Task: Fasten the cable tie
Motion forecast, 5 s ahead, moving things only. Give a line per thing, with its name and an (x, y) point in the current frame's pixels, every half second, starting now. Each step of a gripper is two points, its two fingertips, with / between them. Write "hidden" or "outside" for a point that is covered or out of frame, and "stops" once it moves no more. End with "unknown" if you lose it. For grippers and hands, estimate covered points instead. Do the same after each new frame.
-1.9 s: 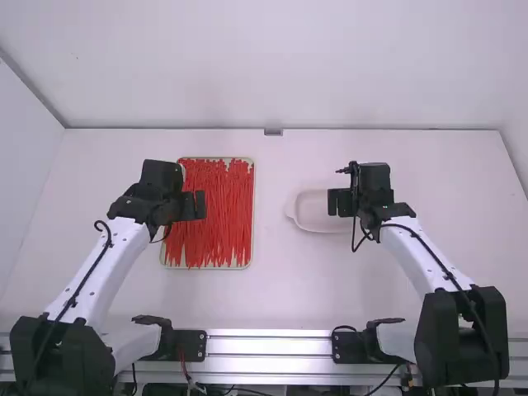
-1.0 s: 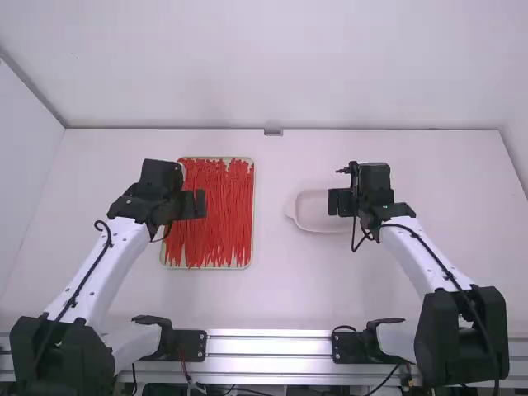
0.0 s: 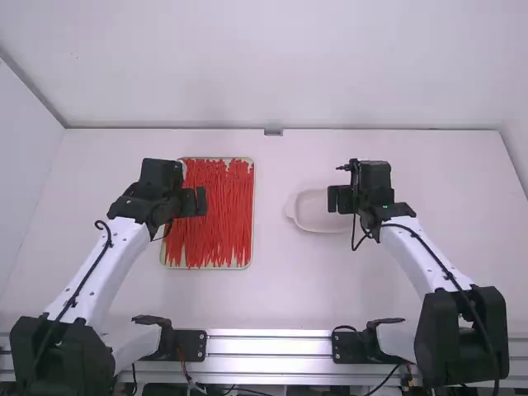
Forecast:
robot's left gripper: (172, 202)/(207, 199) (172, 197)/(207, 194) (169, 193)/(202, 188) (173, 176)/(205, 172) (182, 165)/(212, 164) (194, 172)/(214, 171) (198, 173)/(211, 173) (201, 177)/(211, 177) stops

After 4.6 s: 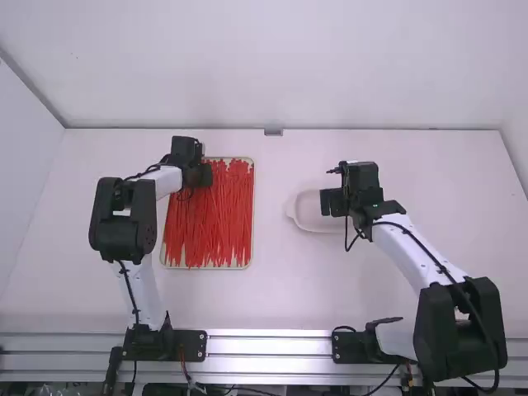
robot's left gripper: (201, 176)/(212, 174) (203, 174)/(209, 173) (206, 174)/(206, 174) (206, 174)/(206, 174) (206, 174)/(206, 174) (202, 156)/(202, 156) (200, 161)/(205, 161) (195, 174)/(202, 173) (188, 184)/(197, 182) (182, 188)/(191, 186) (186, 192)/(194, 190)

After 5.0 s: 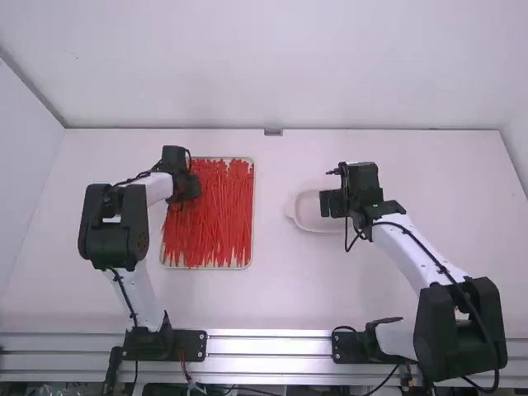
red cable tie: (196, 206) (196, 206) (197, 205) (197, 206) (196, 206) (195, 206) (196, 201) (196, 198) (223, 200) (242, 200) (251, 203)
robot's left gripper: (186, 192)/(194, 190) (185, 190)/(193, 188) (186, 186)/(192, 184) (189, 190)/(194, 189) (191, 189)/(192, 189) (191, 184)/(192, 184) (184, 154)/(185, 153) (168, 128)/(169, 128) (214, 149)/(215, 149) (233, 148)/(234, 148) (241, 150)/(242, 150)
robot's right gripper: (323, 198)/(356, 194) (323, 198)/(356, 194) (323, 198)/(356, 194) (323, 198)/(356, 194) (323, 198)/(356, 194) (323, 199)/(356, 194) (322, 198)/(355, 193) (302, 195)/(330, 185) (258, 208)/(275, 185) (246, 192)/(262, 168) (240, 183)/(252, 169)

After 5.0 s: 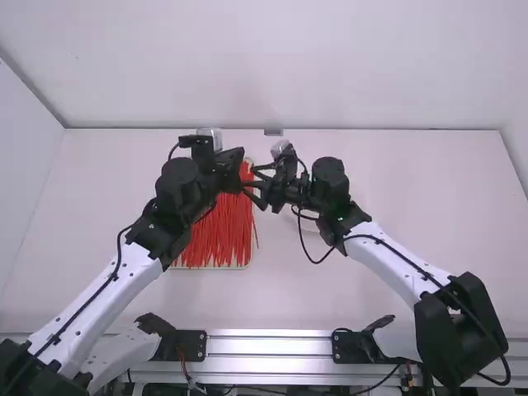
red cable tie: (251, 203) (252, 199) (263, 195) (285, 188) (277, 194) (268, 200) (264, 201) (263, 196) (262, 184) (261, 172) (260, 167)
robot's left gripper: (241, 150)/(242, 150) (246, 149)/(247, 149) (241, 148)/(260, 152) (229, 143)/(256, 159) (243, 148)/(253, 176) (254, 153)/(255, 181) (258, 161)/(257, 176) (259, 166)/(259, 166) (257, 164)/(257, 164) (256, 138)/(256, 138) (255, 130)/(255, 130)
robot's right gripper: (240, 183)/(252, 169) (246, 174)/(247, 173) (256, 169)/(256, 169) (282, 165)/(282, 165) (272, 174)/(272, 174) (258, 184)/(258, 184) (255, 185)/(255, 185) (255, 182)/(255, 182) (257, 186)/(257, 180) (257, 201)/(259, 182) (255, 202)/(256, 188)

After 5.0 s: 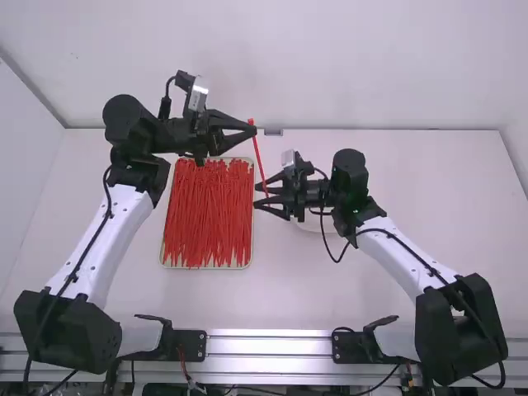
red cable tie: (260, 167) (261, 168) (279, 153) (297, 139) (308, 134) (309, 134) (293, 132) (285, 138) (287, 141) (285, 144) (280, 146)
robot's left gripper: (255, 130)/(255, 130) (255, 129)/(255, 129) (253, 114)/(252, 143) (224, 104)/(231, 121) (209, 98)/(227, 103) (224, 106)/(251, 112) (240, 112)/(270, 120) (246, 114)/(276, 123) (257, 113)/(286, 124) (261, 111)/(284, 120) (270, 115)/(274, 116)
robot's right gripper: (255, 202)/(256, 188) (256, 196)/(256, 196) (258, 193)/(258, 193) (286, 166)/(286, 166) (301, 156)/(301, 156) (300, 161)/(300, 161) (295, 160)/(295, 160) (296, 166)/(296, 166) (303, 168)/(303, 168) (297, 171)/(297, 171) (296, 173)/(296, 173)

